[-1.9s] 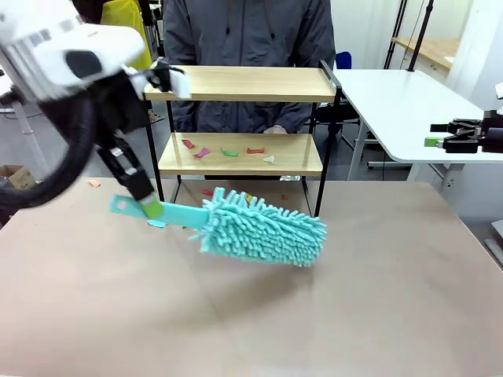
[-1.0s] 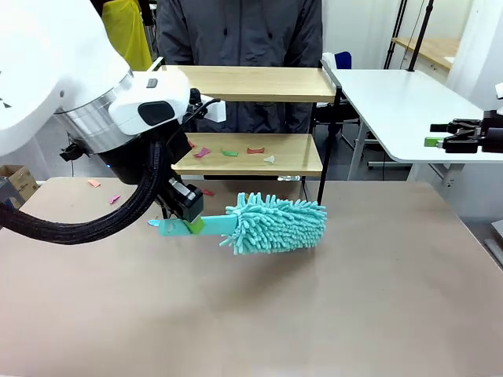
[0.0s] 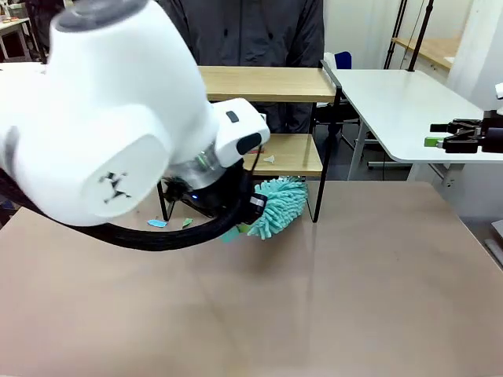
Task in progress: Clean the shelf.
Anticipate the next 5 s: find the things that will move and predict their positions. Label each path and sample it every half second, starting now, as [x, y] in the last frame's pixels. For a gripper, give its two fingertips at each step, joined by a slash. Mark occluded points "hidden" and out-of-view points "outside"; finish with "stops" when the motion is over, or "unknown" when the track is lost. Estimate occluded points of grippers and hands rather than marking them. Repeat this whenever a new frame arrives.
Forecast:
turquoise microfiber duster: [270, 207] [281, 204] [284, 200] [286, 199] [285, 208] [277, 210] [233, 209] [191, 208] [183, 206] [189, 198] [220, 199]
robot's left gripper: [244, 226]/[238, 225] [270, 229]/[264, 229] [285, 224]/[279, 224] [289, 228]/[283, 229] [288, 244]/[282, 245] [284, 245]/[278, 245] [239, 241]/[233, 241] [174, 242]/[168, 242] [170, 238]/[164, 238] [183, 221]/[178, 222] [200, 215]/[195, 215]

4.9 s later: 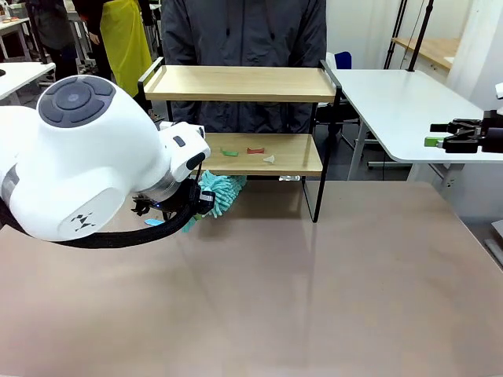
turquoise microfiber duster: [216, 197] [233, 208] [169, 229] [129, 239] [122, 228] [122, 232] [122, 232] [122, 232] [124, 232] [127, 230] [142, 219]
robot's left gripper: [198, 215]/[192, 215] [193, 222]/[188, 221] [98, 229]/[95, 227] [23, 219]/[23, 214] [22, 211]/[21, 207] [22, 213]/[21, 208] [22, 213]/[21, 208] [22, 213]/[22, 209] [22, 213]/[22, 209] [22, 213]/[22, 209] [39, 207]/[38, 203]

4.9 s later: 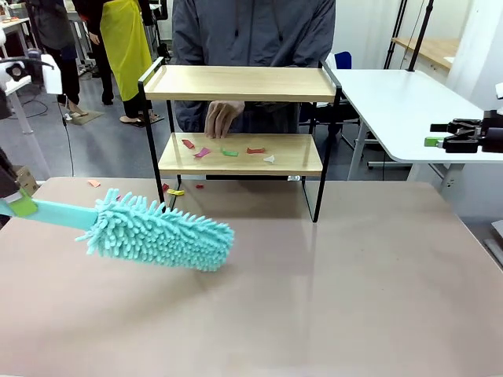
turquoise microfiber duster: [130, 229] [191, 176] [243, 132] [262, 126] [279, 127] [296, 132] [301, 140] [301, 155] [297, 162] [268, 163] [228, 162]
robot's left gripper: [29, 211]/[28, 207] [103, 166]/[99, 164] [206, 122]/[199, 123] [247, 125]/[239, 126] [270, 139]/[262, 140] [305, 153]/[297, 154] [316, 162]/[309, 163] [318, 180]/[311, 181] [318, 188]/[312, 189] [276, 193]/[270, 194] [183, 200]/[177, 201]

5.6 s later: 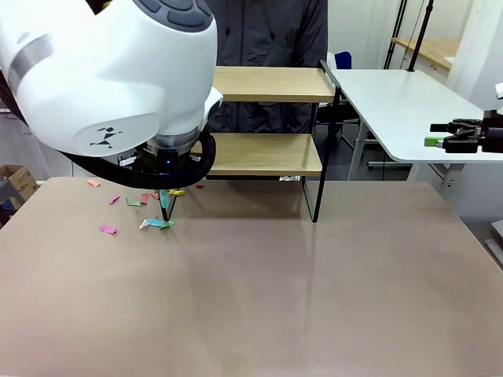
turquoise microfiber duster: [178, 160] [201, 137] [233, 135] [203, 182] [173, 229] [148, 242] [123, 255] [123, 255] [129, 244] [149, 236] [174, 234]
robot's left gripper: [168, 189]/[161, 189] [194, 155]/[187, 156] [210, 153]/[204, 154] [178, 172]/[173, 172] [76, 226]/[74, 223] [23, 230]/[23, 225] [22, 231]/[22, 227] [21, 231]/[20, 227] [23, 230]/[22, 225] [75, 202]/[74, 198] [108, 203]/[108, 199]
robot's right gripper: [429, 129]/[425, 141] [430, 129]/[425, 141] [430, 129]/[425, 141] [429, 129]/[425, 141] [430, 129]/[425, 141] [429, 129]/[425, 141] [429, 129]/[425, 141] [429, 129]/[425, 141] [434, 111]/[432, 123] [421, 80]/[432, 88] [386, 133]/[403, 138]

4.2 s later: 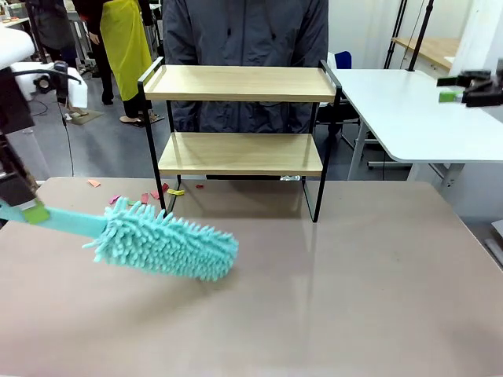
turquoise microfiber duster: [134, 237] [159, 235] [184, 234] [209, 232] [223, 221] [241, 213] [241, 219] stops
robot's left gripper: [40, 220]/[39, 216] [95, 196]/[94, 192] [109, 211]/[109, 207] [119, 220]/[119, 216] [130, 218]/[130, 215] [152, 216]/[152, 212] [149, 218]/[150, 214] stops
robot's right gripper: [436, 85]/[438, 98] [404, 99]/[419, 106] [381, 144]/[396, 152] [374, 155]/[384, 168] [371, 158]/[386, 173] [350, 161]/[372, 179] [343, 171]/[365, 188] [332, 198]/[346, 219] [334, 201]/[349, 224] [330, 210]/[346, 232] [312, 223]/[327, 243]

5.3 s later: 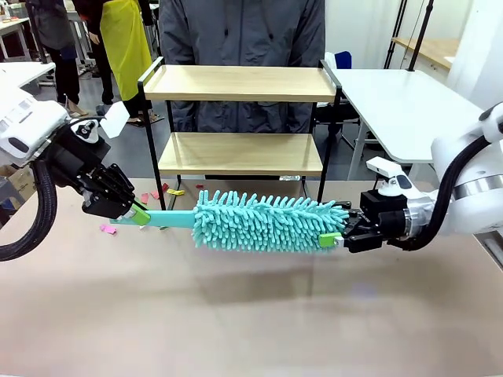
turquoise microfiber duster: [241, 221] [237, 220] [237, 221] [237, 222] [237, 224] [240, 211] [245, 188] [280, 147] [360, 80] [440, 12] [446, 80]
robot's left gripper: [148, 220]/[149, 216] [145, 218]/[146, 214] [145, 219]/[146, 215] [145, 220]/[146, 216] [142, 218]/[145, 206] [57, 183]/[73, 157] [11, 193]/[35, 164] stops
robot's right gripper: [303, 221]/[318, 241] [292, 227]/[295, 232] [293, 230]/[293, 230] [292, 229]/[294, 233] [292, 229]/[294, 233] [292, 229]/[294, 233] [292, 228]/[295, 232] [325, 142]/[327, 146] [403, 29]/[403, 31] [500, 24]/[495, 24] [494, 90]/[488, 89]

